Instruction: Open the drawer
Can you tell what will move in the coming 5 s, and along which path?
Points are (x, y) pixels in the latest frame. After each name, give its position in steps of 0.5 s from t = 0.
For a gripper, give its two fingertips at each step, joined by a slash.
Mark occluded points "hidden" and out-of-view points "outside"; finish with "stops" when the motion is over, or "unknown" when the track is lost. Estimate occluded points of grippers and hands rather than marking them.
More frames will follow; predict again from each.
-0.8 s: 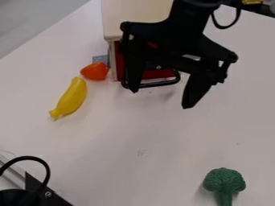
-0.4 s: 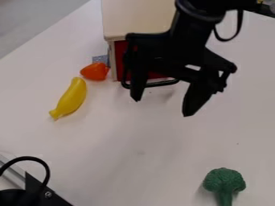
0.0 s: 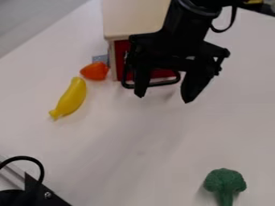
red drawer with black handle: (149, 59) (149, 59) (149, 59) (149, 59) (149, 59) (149, 59) (149, 60) (149, 61) (149, 59) (150, 59) (153, 69)
black robot gripper: (140, 97)/(186, 102) (144, 106)/(182, 105) (148, 115)/(178, 107) (148, 107)/(172, 95) (143, 95)/(163, 82) (135, 95)/(155, 81) (133, 99)/(153, 85) (134, 100)/(153, 88) (134, 99)/(150, 89) (133, 101)/(145, 92) (135, 119)/(146, 111)

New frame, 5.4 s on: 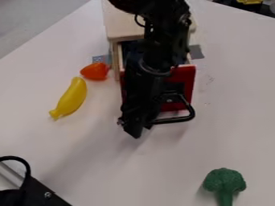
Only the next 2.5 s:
red drawer with black handle: (156, 79) (160, 83) (162, 86) stops
black robot gripper: (137, 138)/(148, 129) (143, 124)/(170, 115) (145, 105)/(188, 101) (141, 81)/(200, 88) (140, 76)/(202, 86) (140, 76)/(202, 86)

